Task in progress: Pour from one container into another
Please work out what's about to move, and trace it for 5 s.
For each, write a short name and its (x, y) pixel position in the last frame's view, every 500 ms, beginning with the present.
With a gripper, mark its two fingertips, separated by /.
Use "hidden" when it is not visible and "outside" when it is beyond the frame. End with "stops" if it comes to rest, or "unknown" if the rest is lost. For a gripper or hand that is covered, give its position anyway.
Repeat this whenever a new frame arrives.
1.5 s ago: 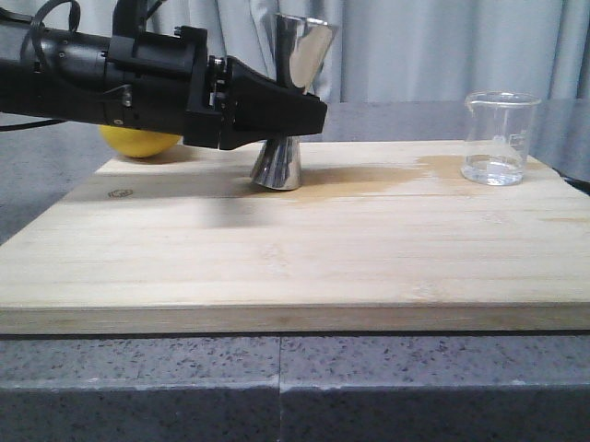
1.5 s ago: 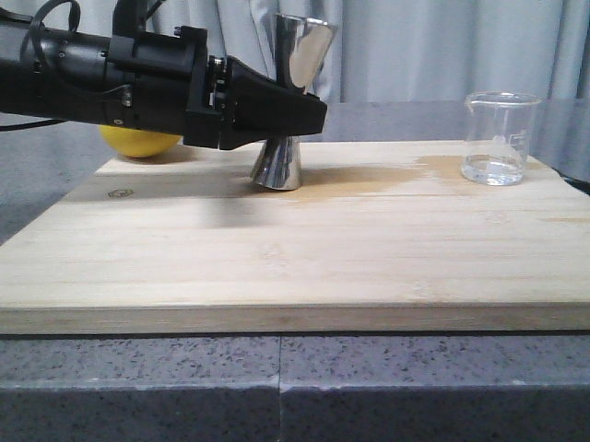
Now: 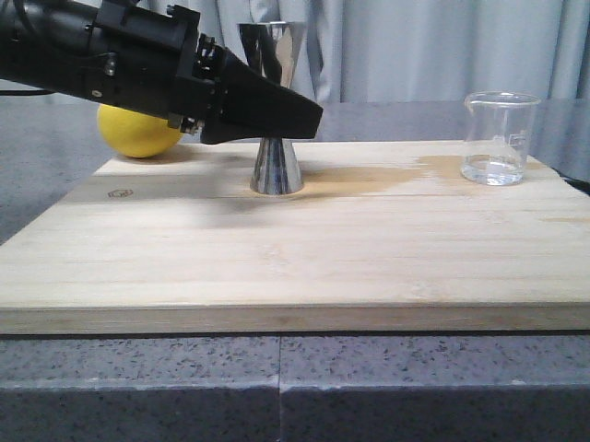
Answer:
robot's left gripper: (302, 108)/(317, 119) (266, 109)/(280, 123) (132, 76)/(153, 89) outside outside stops

